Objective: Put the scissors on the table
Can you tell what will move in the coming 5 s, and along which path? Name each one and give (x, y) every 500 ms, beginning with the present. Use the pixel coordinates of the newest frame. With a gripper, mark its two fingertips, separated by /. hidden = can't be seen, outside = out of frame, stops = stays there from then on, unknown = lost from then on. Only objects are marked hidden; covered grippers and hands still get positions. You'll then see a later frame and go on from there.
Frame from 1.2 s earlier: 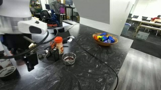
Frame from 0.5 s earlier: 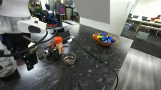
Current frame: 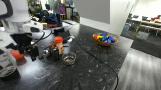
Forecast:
black robot gripper: (34, 60)/(22, 53) (35, 60)/(22, 53) (36, 60)/(24, 53) (42, 58)/(33, 51) (47, 55)/(39, 48) (50, 53)/(43, 47) (54, 52)/(46, 46) (57, 52)/(49, 46) (59, 51)/(51, 45) (61, 51)/(53, 45) (60, 49)/(55, 45)

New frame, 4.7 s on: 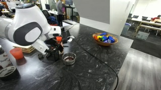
orange-handled scissors: (50, 50) (50, 51) (51, 52) (50, 52) (47, 45) (48, 38) (52, 40) (50, 53) (40, 71) (34, 78) (34, 78)
black wire-frame holder: (52, 54) (53, 54) (53, 55) (52, 55) (47, 54) (45, 54) stops
black robot gripper: (61, 51)/(53, 44) (59, 49)/(55, 45) (57, 47)/(56, 46) (57, 47)/(55, 45) (54, 39)/(52, 38) (53, 32)/(52, 31) (58, 34)/(56, 33) (57, 47)/(55, 46) (49, 69)/(47, 67) (44, 77)/(42, 74) (45, 79)/(40, 72)

